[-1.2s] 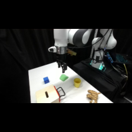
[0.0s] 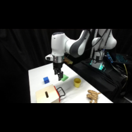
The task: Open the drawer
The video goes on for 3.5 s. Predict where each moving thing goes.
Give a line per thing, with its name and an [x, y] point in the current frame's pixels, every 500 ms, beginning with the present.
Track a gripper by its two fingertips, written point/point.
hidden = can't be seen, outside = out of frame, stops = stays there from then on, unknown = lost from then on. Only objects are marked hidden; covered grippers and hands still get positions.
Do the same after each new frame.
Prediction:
wooden box: [48, 98] [48, 98] [48, 98] [48, 98] [49, 97] [50, 96] [55, 94] [56, 94]
red-fronted drawer with black handle: [52, 95] [52, 95] [52, 95] [53, 95] [55, 94] [58, 93] [62, 90] [63, 90]
robot gripper: [55, 74]/[59, 80] [56, 78]/[60, 84] [56, 82]/[60, 88] [57, 85]/[61, 91] [59, 86]/[63, 91] [62, 86]/[66, 90] [66, 83]/[70, 87] [66, 80]/[70, 85]

